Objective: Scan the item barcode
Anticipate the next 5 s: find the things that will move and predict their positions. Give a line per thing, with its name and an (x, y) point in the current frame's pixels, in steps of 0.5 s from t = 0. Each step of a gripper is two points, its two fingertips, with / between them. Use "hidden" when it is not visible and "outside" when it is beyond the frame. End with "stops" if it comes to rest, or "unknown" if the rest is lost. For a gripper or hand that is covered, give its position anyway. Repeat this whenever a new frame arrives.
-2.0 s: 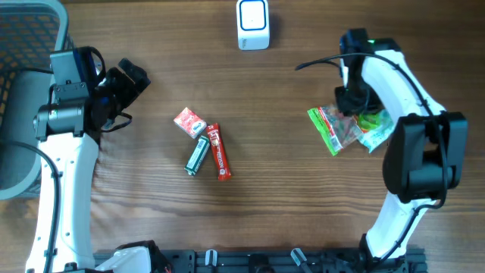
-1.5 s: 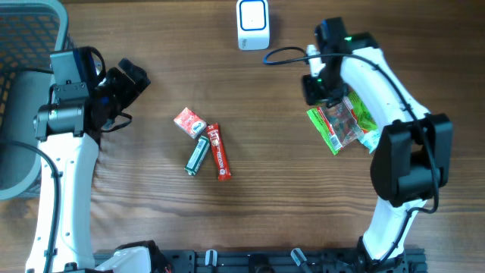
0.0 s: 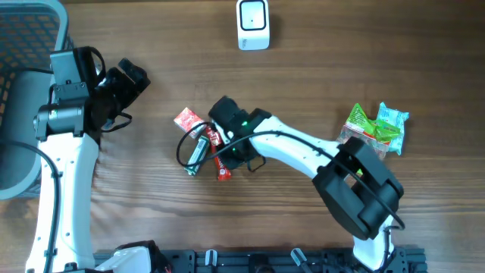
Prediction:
red stick sachet: (219, 152) (217, 152) (217, 153) (217, 154) (220, 153) (235, 147) (250, 141) (261, 135) (270, 130) (274, 127) (274, 127)
robot's right gripper: (228, 160)/(233, 158) (216, 159)/(233, 151) (221, 158)/(230, 156) (217, 164)/(225, 162) (243, 153)/(253, 151) (217, 163)/(232, 158) (225, 158)/(243, 151) (271, 135)/(287, 130) (277, 131)/(297, 126) (276, 141)/(289, 137) (279, 138)/(290, 135)

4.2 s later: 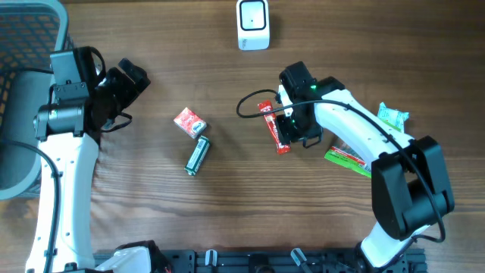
red stick sachet: (274, 127) (274, 127) (274, 127) (274, 127) hidden hidden (310, 111) (304, 118) (299, 124) (296, 127) (296, 128)
robot's right gripper: (281, 139)/(296, 135) (277, 144)/(290, 140) (279, 138)/(291, 135) (280, 140)/(289, 138) (283, 147)/(283, 147) (311, 132)/(311, 132) (314, 129)/(315, 129) (315, 137)/(315, 137) (290, 144)/(299, 139) (296, 133)/(297, 132) (303, 128)/(303, 128)

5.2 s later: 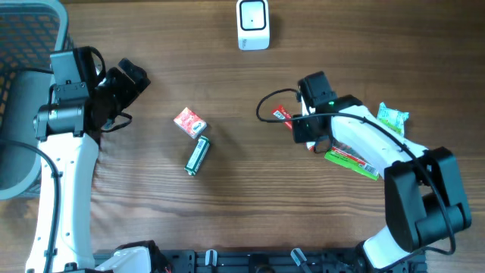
red stick sachet: (296, 128) (298, 132) (298, 132) (298, 132) (297, 133) (298, 133) (297, 133) (296, 131) (293, 122) (295, 74) (307, 14)
robot's right gripper: (304, 132)/(305, 132) (303, 139)/(304, 139) (305, 144)/(308, 143) (296, 148)/(304, 147) (303, 139)/(316, 134) (307, 147)/(316, 144) (307, 147)/(312, 145) (305, 147)/(306, 147) (302, 137)/(303, 137) (312, 90)/(313, 89) (321, 18)/(322, 17)

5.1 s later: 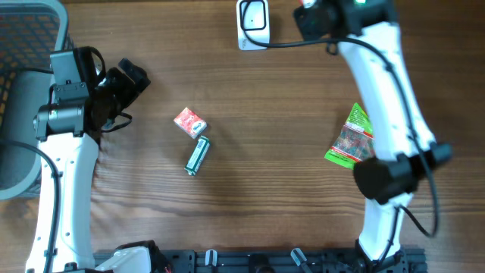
red stick sachet: (309, 2) (271, 2) (269, 18) (268, 31) hidden hidden (321, 129) stops
robot's right gripper: (315, 16)/(316, 15) (275, 8)/(276, 8) (276, 37)/(276, 36) (272, 48)/(272, 47) (323, 54)/(323, 53) (344, 138)/(344, 138) (293, 120)/(314, 120) (205, 140)/(222, 136) (186, 152)/(207, 150) (203, 155)/(214, 155) (243, 147)/(253, 142)

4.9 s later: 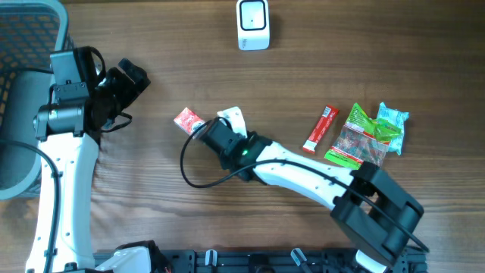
green and white gum pack: hidden (258, 140) (257, 139) (257, 139) (258, 139) (258, 139) (267, 133) (274, 130) (277, 129) (281, 127) (283, 126)
robot's right gripper: (233, 145)/(242, 141) (254, 146)/(270, 136) (256, 151)/(271, 140) (256, 141)/(259, 139) (254, 140)/(264, 135) (257, 146)/(266, 141) (265, 141)/(272, 139) (276, 138)/(290, 134) (283, 134)/(294, 131) (290, 132)/(301, 129) (289, 122)/(304, 119)

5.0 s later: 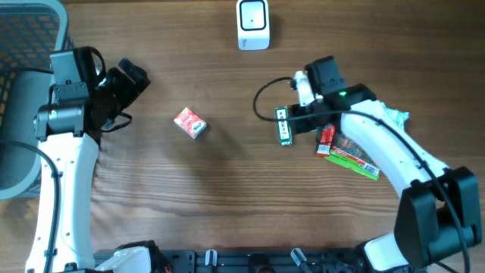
green and white gum pack: (283, 126) (283, 126) (283, 126) (284, 125) (285, 125) (277, 99) (249, 27) (247, 17) (248, 19) (267, 46) (298, 91)
robot's right gripper: (289, 122)/(304, 119) (277, 134)/(296, 131) (281, 139)/(296, 136) (281, 132)/(294, 128) (288, 133)/(294, 131) (278, 109)/(284, 107) (248, 37)/(252, 37) (247, 25)/(248, 27) (248, 28)/(250, 31) (261, 22)/(264, 25) (334, 101)/(341, 101)

